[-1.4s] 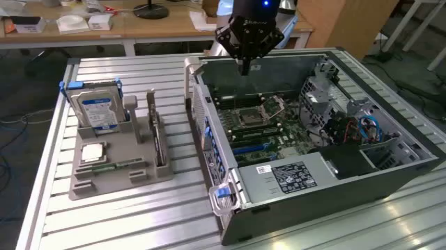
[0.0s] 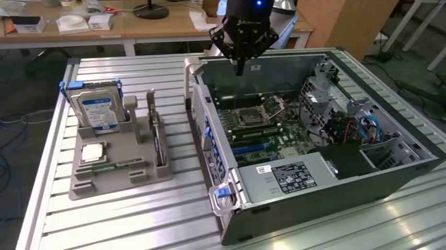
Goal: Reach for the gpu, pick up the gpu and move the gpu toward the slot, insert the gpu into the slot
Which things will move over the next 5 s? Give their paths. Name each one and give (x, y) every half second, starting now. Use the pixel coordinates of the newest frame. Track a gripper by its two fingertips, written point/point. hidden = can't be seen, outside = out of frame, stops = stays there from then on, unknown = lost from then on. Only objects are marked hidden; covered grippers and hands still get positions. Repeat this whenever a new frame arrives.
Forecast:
gripper: (237, 75)/(237, 75) (232, 75)/(232, 75) (228, 75)/(228, 75) (222, 76)/(222, 76) (217, 76)/(216, 76) (211, 77)/(211, 77) (206, 77)/(206, 77) (200, 78)/(200, 78) (195, 78)/(195, 79) (189, 79)/(189, 79) (184, 80)/(184, 80)

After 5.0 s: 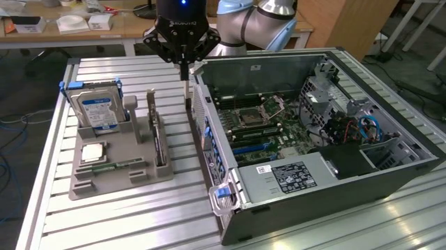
gripper: (184, 80)/(184, 80) (179, 80)/(179, 80) (174, 81)/(173, 81) (168, 81)/(168, 81) (162, 82)/(162, 82) (156, 82)/(156, 82) (149, 83)/(149, 83) (144, 83)/(143, 83) stops

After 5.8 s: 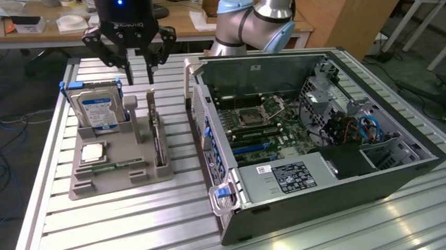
gripper: (150, 84)/(134, 85) (154, 83)/(129, 85) (155, 83)/(127, 87) (155, 85)/(128, 90) (155, 89)/(128, 94) (155, 92)/(129, 98) (156, 96)/(130, 101) (156, 100)/(131, 106) (157, 105)/(132, 110) (158, 108)/(133, 114) (159, 112)/(134, 116)

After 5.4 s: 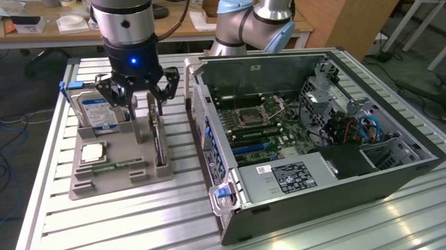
gripper: (160, 115)/(135, 118) (163, 117)/(138, 121) (165, 120)/(141, 124) (166, 123)/(142, 126) (166, 127)/(143, 129) (166, 129)/(144, 132) (166, 131)/(144, 134) (166, 133)/(144, 137) stops

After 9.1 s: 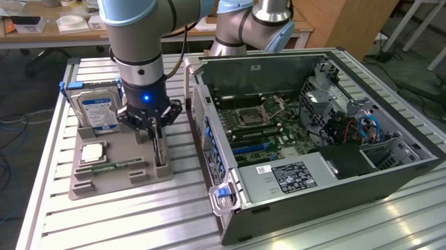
graphics card: (156, 131) (156, 130) (156, 129) (155, 128) (155, 126) (154, 124) (154, 122) (153, 119) (153, 116) (152, 114) (152, 112)
gripper: (159, 137)/(152, 138) (159, 136)/(152, 137) (159, 135)/(152, 136) (159, 133)/(151, 134) (158, 131)/(151, 132) (158, 129)/(151, 130) (158, 126)/(150, 127) (157, 123)/(150, 124) (157, 120)/(149, 121) (156, 118)/(149, 119) (156, 116)/(148, 117)

